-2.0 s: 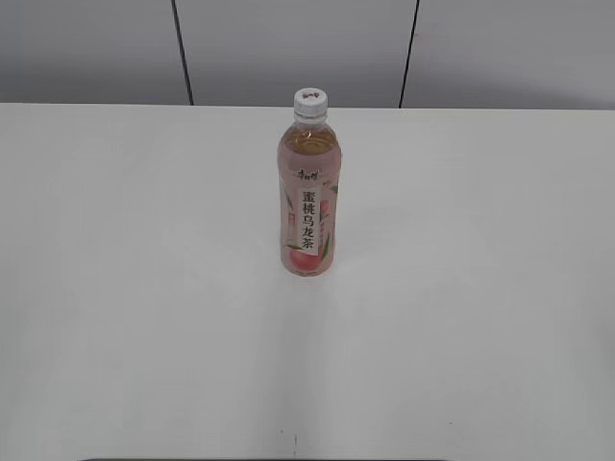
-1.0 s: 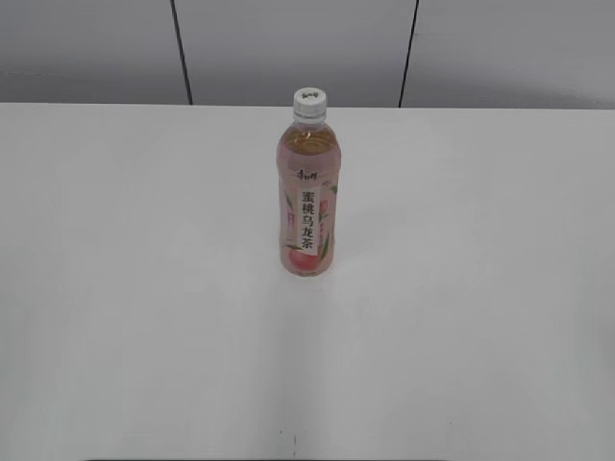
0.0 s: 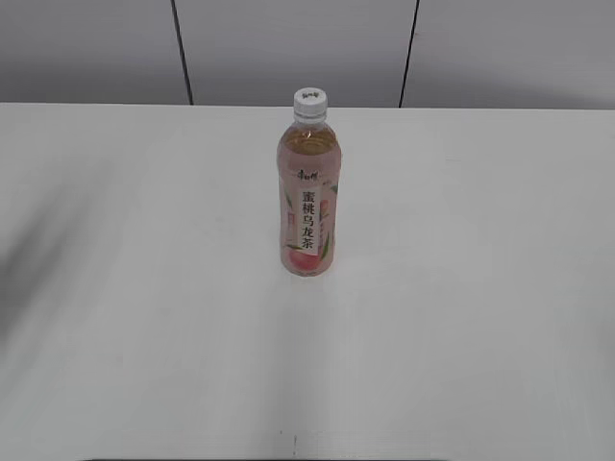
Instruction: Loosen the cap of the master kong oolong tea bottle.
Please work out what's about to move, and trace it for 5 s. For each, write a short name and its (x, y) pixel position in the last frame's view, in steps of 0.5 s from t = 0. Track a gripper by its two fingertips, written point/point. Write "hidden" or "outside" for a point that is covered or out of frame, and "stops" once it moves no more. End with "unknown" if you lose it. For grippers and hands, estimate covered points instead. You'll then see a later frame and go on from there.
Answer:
robot's left gripper: outside outside/(22, 88) (137, 173)/(160, 185) (193, 164)/(224, 186) (202, 171)/(232, 195) (259, 210)/(287, 242) (281, 173)/(311, 204) (288, 157)/(320, 188) (294, 152)/(325, 184) (312, 145)/(344, 176) (309, 145)/(336, 167)

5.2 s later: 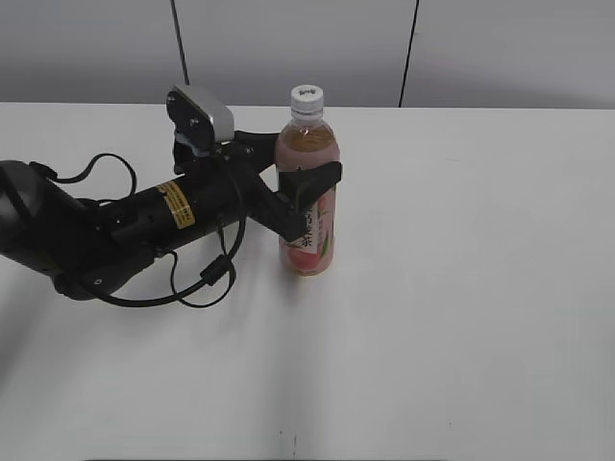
pink oolong tea bottle: (307, 188) (307, 188) (307, 188) (307, 188) (307, 188) (311, 191) (319, 198) stops
robot's left gripper: (309, 145)/(336, 167) (309, 145)/(335, 167) (308, 145)/(335, 167) (309, 145)/(335, 167) (309, 144)/(336, 166) (314, 149)/(340, 173) (326, 158)/(349, 186) (327, 160)/(350, 188) (326, 161)/(350, 188) (327, 180)/(348, 204) (328, 179)/(349, 204)
robot's right gripper: outside outside outside outside (610, 30)/outside outside outside (307, 12)/outside (300, 51)/(330, 34) stops

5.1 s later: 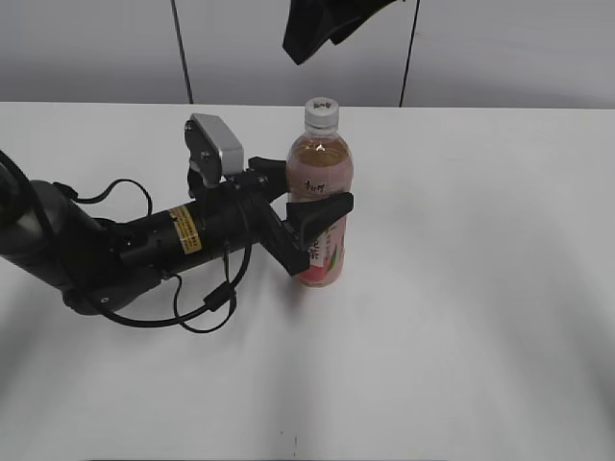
robot's left gripper: (328, 179)/(349, 203) (327, 178)/(350, 206) (327, 171)/(353, 203) (322, 157)/(350, 189) (324, 164)/(347, 190) stops
robot's right gripper: (301, 55)/(330, 38) (301, 55)/(331, 38) (302, 55)/(331, 38) (302, 55)/(331, 38) (302, 55)/(331, 38) (300, 62)/(330, 47) (307, 79)/(340, 66) (299, 77)/(335, 69) (307, 95)/(343, 86) (302, 111)/(337, 103) (307, 118)/(330, 112)

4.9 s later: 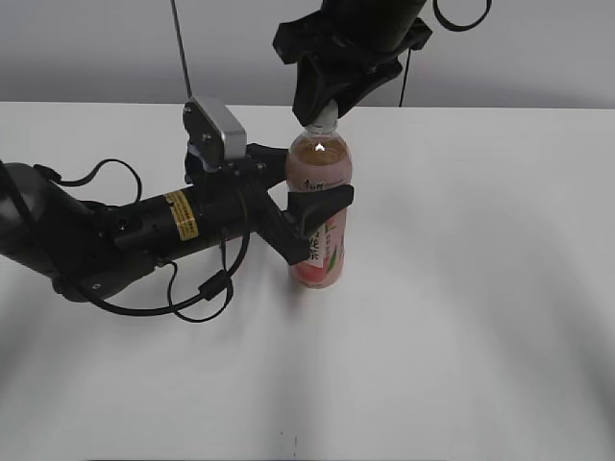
robot's right gripper: (306, 118)/(331, 112) (308, 119)/(330, 112) (312, 121)/(330, 110) (320, 124)/(330, 107) (325, 125)/(325, 104) (328, 126)/(323, 103) (330, 126)/(319, 103) (332, 109)/(334, 80) (313, 86)/(356, 66) (276, 54)/(338, 71) (273, 46)/(336, 76)

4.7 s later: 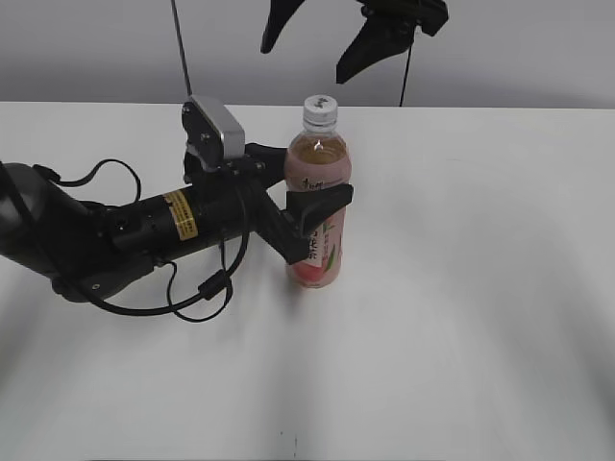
pink oolong tea bottle: (317, 199) (317, 199) (317, 199) (317, 199) (317, 199) (321, 204) (333, 222) (342, 239) (344, 245) stops
robot's left gripper: (323, 163)/(347, 189) (323, 163)/(347, 189) (323, 163)/(347, 189) (323, 163)/(347, 189) (323, 163)/(347, 189) (325, 165)/(348, 192) (343, 187)/(362, 219) (356, 207)/(370, 244) (359, 216)/(371, 254) stops
robot's right gripper: (273, 48)/(336, 74) (276, 50)/(338, 79) (288, 70)/(347, 94) (294, 86)/(348, 102) (316, 80)/(366, 83) (308, 26)/(356, 30) (305, 28)/(352, 30) (310, 30)/(355, 28) (320, 22)/(366, 19) (332, 56)/(377, 59) (347, 139)/(391, 140)

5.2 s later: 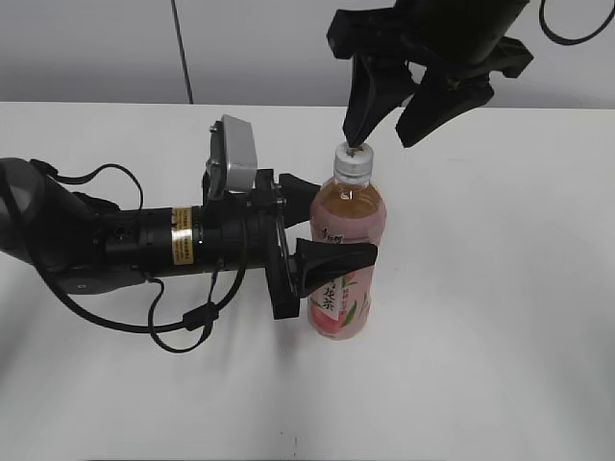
robot's right gripper: (352, 140)/(396, 140) (358, 133)/(400, 130) (323, 138)/(365, 136) (325, 147)/(366, 139) (334, 163)/(374, 155) (326, 155)/(363, 149) (332, 155)/(369, 147) (330, 159)/(367, 151) (333, 170)/(369, 162) (337, 169)/(365, 163) (339, 166)/(361, 155)

